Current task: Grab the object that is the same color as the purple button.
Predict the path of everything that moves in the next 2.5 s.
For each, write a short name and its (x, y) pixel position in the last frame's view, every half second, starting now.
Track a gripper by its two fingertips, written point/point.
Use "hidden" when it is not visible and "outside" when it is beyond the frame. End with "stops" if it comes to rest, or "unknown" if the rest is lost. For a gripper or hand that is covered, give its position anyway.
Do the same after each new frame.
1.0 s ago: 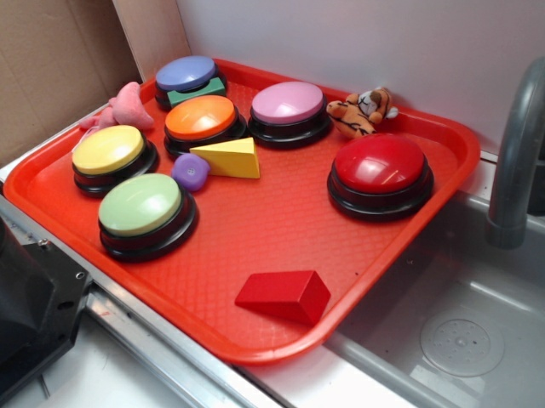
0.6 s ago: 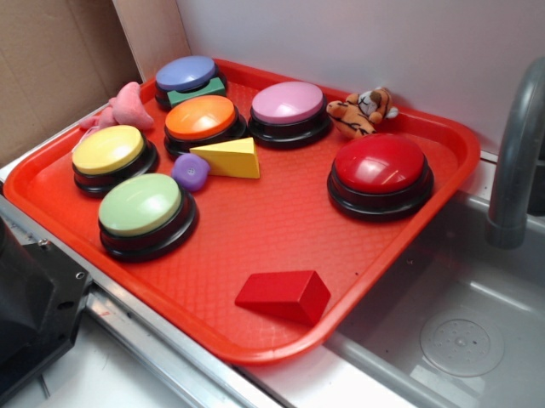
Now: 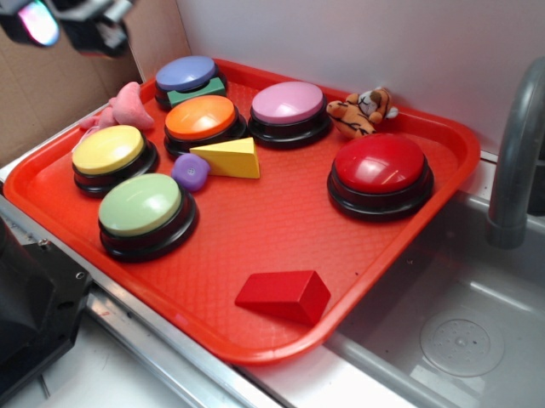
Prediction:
small purple toy: (190, 172) (191, 171) (196, 170) (197, 170) (192, 170) (178, 145)
robot's right gripper: (52, 45)/(108, 51) (141, 115)/(199, 119) (167, 154)/(224, 160) (170, 170)/(225, 178) (180, 172)/(218, 177) (167, 128)/(203, 132)

